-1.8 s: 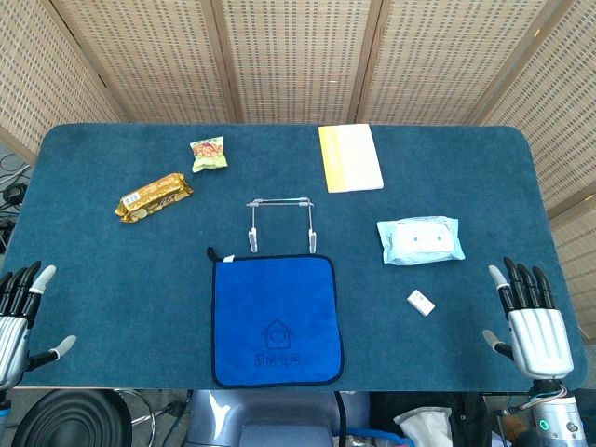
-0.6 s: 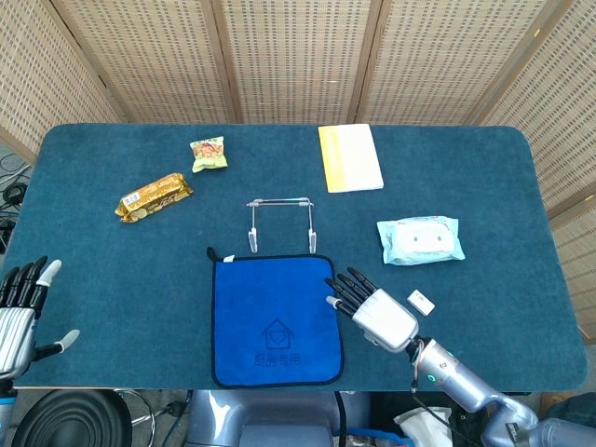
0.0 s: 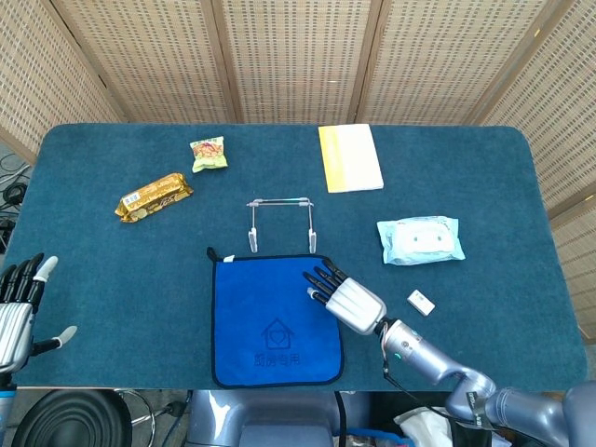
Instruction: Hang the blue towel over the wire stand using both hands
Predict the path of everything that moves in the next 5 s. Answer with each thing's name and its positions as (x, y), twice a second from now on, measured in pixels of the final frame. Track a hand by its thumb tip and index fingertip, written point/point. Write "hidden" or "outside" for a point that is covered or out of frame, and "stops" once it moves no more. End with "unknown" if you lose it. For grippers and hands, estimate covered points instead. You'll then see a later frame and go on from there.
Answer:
left robot hand: (74, 328)/(56, 258) (73, 328)/(51, 257) (73, 328)/(52, 257) (73, 328)/(52, 257) (76, 327)/(57, 256) (97, 322)/(94, 263) (152, 316)/(175, 282) (190, 317)/(214, 291) (206, 319)/(229, 295) (214, 319)/(237, 297) (220, 319)/(244, 298)
right robot hand: (341, 317)/(309, 291) (335, 314)/(306, 294) (328, 314)/(302, 299) (320, 313)/(298, 302) (319, 312)/(301, 305) (318, 312)/(304, 306) stops

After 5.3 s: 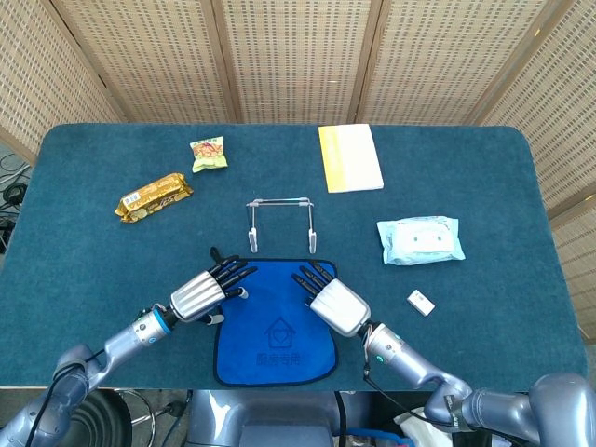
blue towel: (277, 322) (279, 323) (280, 323) (282, 318) (285, 304) (285, 272) (278, 240) (278, 217) (282, 205) (285, 213) (285, 220)
left robot hand: (223, 318)/(246, 297) (229, 307)/(246, 297) (230, 307)/(237, 303) (230, 302)/(237, 298) (233, 285)/(239, 279) (237, 254)/(243, 246) (237, 212)/(244, 204) (236, 188)/(243, 179) (234, 179)/(241, 169) (231, 188)/(237, 180) (227, 197)/(232, 189)
right robot hand: (320, 311)/(308, 305) (320, 312)/(308, 307) (323, 312)/(311, 306) (322, 308)/(311, 302) (314, 290)/(305, 285) (311, 252)/(303, 245) (313, 217)/(306, 212) (314, 195)/(308, 188) (326, 189)/(318, 180) (331, 201)/(323, 190) (334, 212)/(327, 199)

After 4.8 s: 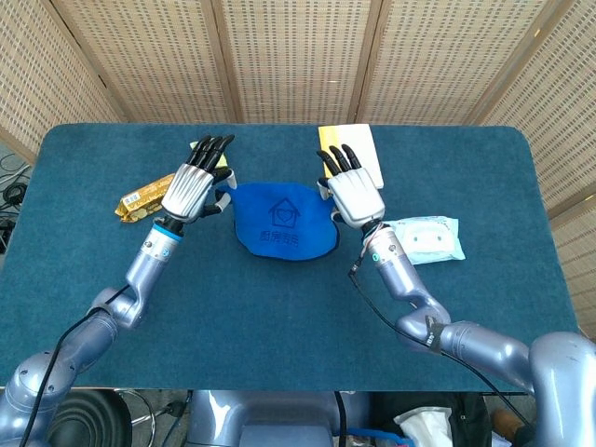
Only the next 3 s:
left robot hand: (228, 196)/(234, 187) (224, 200)/(229, 193) (222, 204)/(227, 197) (221, 214)/(229, 169) (211, 218)/(219, 158) (182, 235)/(181, 169) (131, 289)/(115, 219)
right robot hand: (332, 209)/(325, 197) (337, 216)/(331, 202) (336, 220)/(329, 205) (338, 224)/(323, 179) (345, 228)/(326, 171) (387, 248)/(375, 187) (438, 302)/(439, 238)

